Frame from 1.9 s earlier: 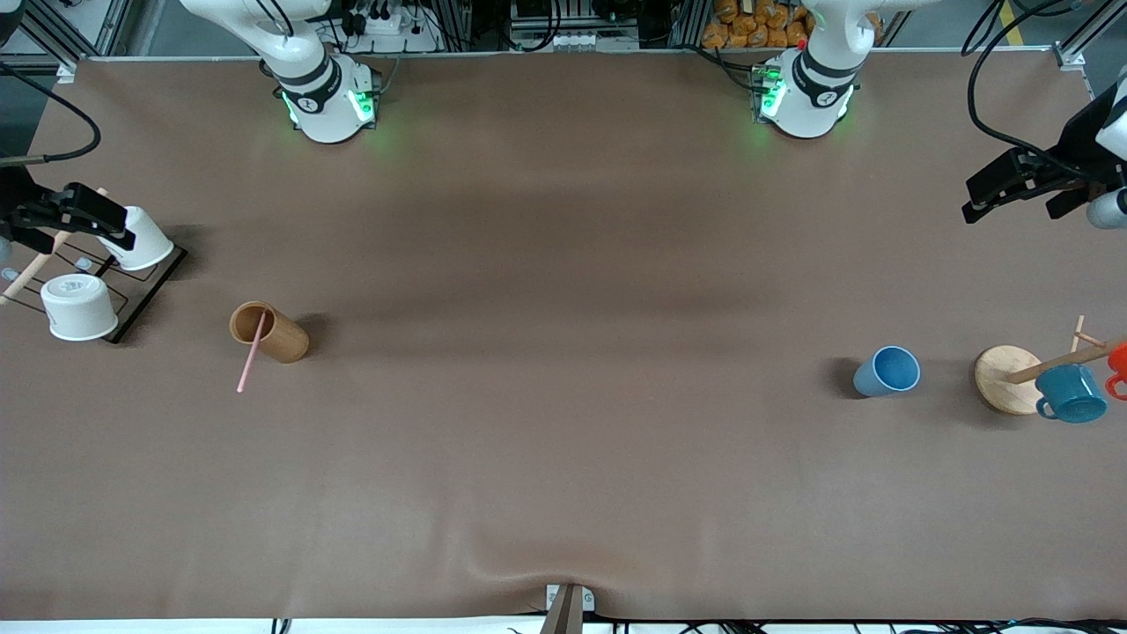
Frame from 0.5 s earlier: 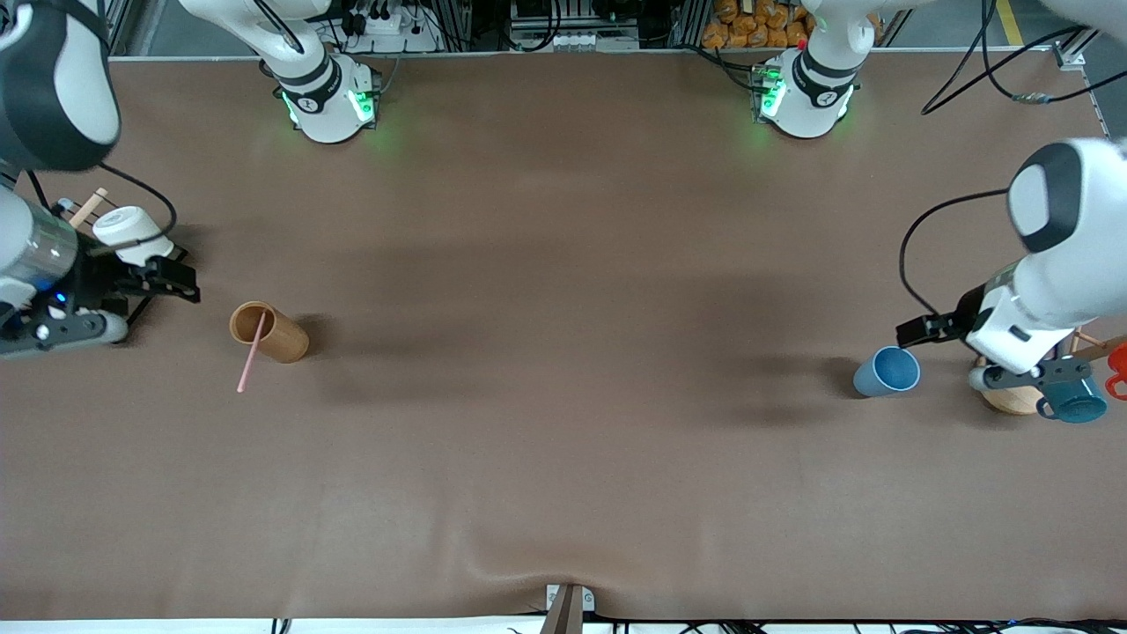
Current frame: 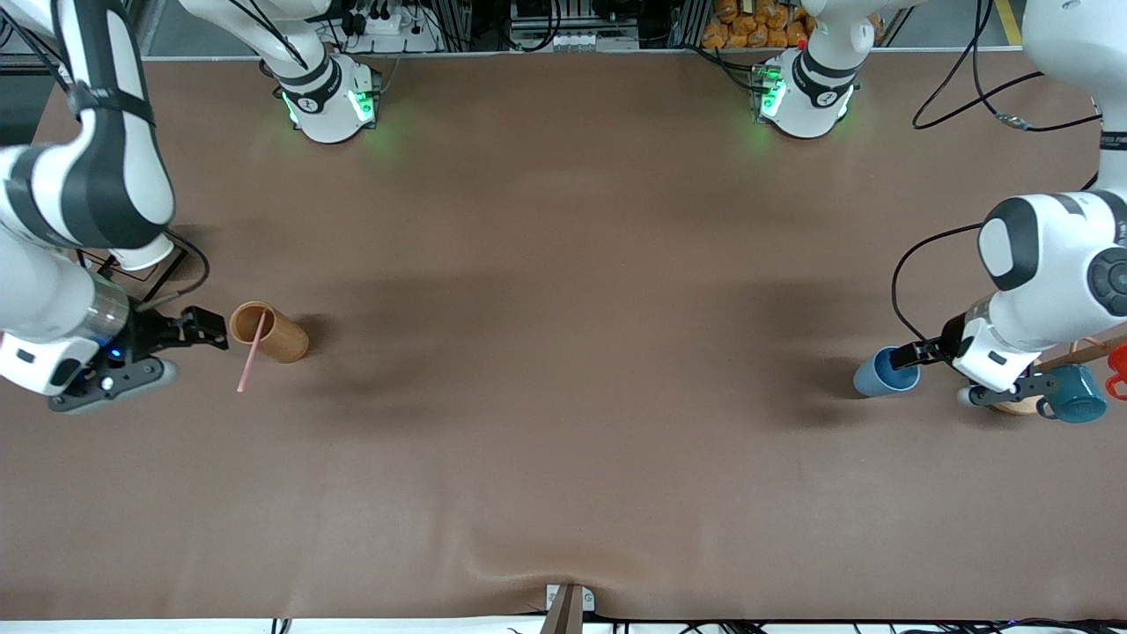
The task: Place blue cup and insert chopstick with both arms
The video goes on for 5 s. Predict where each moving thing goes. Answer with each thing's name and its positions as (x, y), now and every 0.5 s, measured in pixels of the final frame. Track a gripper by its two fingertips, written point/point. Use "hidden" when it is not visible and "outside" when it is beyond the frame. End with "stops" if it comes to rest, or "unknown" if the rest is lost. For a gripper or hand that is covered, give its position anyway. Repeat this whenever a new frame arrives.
blue cup: (888, 372) (888, 372) (885, 372) (869, 373) (809, 360) (713, 337) (646, 329) (595, 329) (564, 330) stops
robot's left gripper: (895, 366)/(945, 356) (891, 370)/(938, 362) (892, 371)/(920, 366) (892, 372)/(895, 372) (831, 371)/(834, 371) (725, 338)/(727, 338) (647, 323)/(649, 323) (590, 322)/(592, 321) (578, 324)/(581, 323) (566, 339)/(595, 329) (650, 350)/(704, 327)
robot's right gripper: (163, 365)/(223, 344) (191, 387)/(247, 364) (203, 389)/(258, 367) (212, 391)/(266, 372) (228, 391)/(260, 380) (240, 387)/(245, 385) (224, 391)/(230, 389) (204, 389)/(210, 387) (236, 413)/(243, 410) (301, 421)/(307, 418) (396, 404)/(402, 400)

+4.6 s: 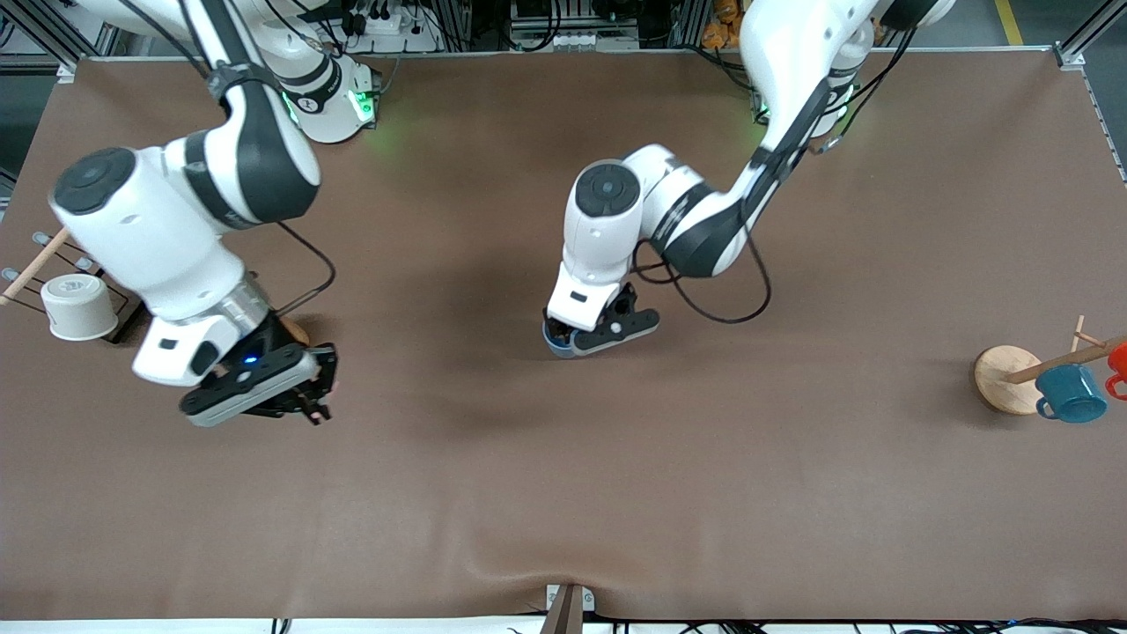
pink chopstick: hidden hidden hidden (560, 337) (577, 315) (579, 310) (571, 318) (569, 328) (578, 339) stops
robot's left gripper: (566, 337)/(603, 325) (681, 352)/(737, 329) (837, 338)/(904, 322) (942, 291)/(1017, 284) (954, 270)/(1030, 266) (967, 251)/(1044, 245) (956, 243)/(1032, 238) (940, 241)/(1016, 238) (937, 238)/(1014, 236) (944, 236)/(1020, 233) (943, 233)/(1020, 229)
robot's right gripper: (318, 419)/(324, 416) (415, 400)/(420, 396) (508, 367)/(513, 363) (573, 332)/(578, 327) (594, 304)/(598, 300) (588, 304)/(592, 300) (576, 312)/(581, 308) (573, 324)/(577, 320) (564, 338)/(586, 320) (551, 344)/(594, 308) (523, 346)/(571, 309)

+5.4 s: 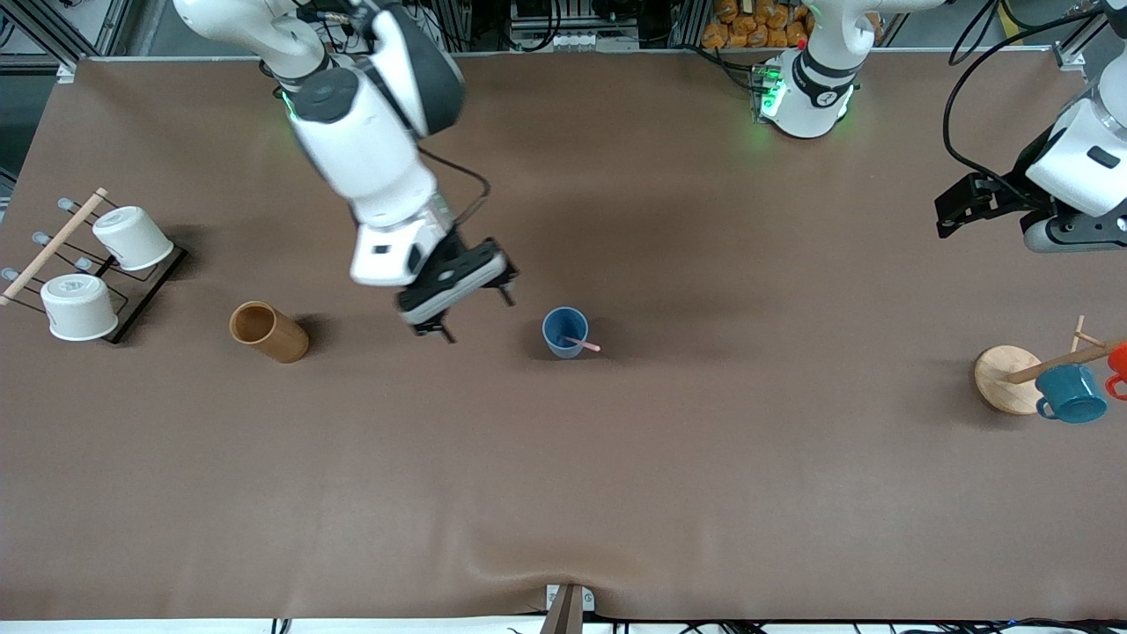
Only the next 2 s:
robot's right gripper: (452, 338)/(505, 304) (253, 320)/(317, 297) (126, 266)/(198, 252) (54, 195)/(130, 186) (46, 184)/(123, 176)

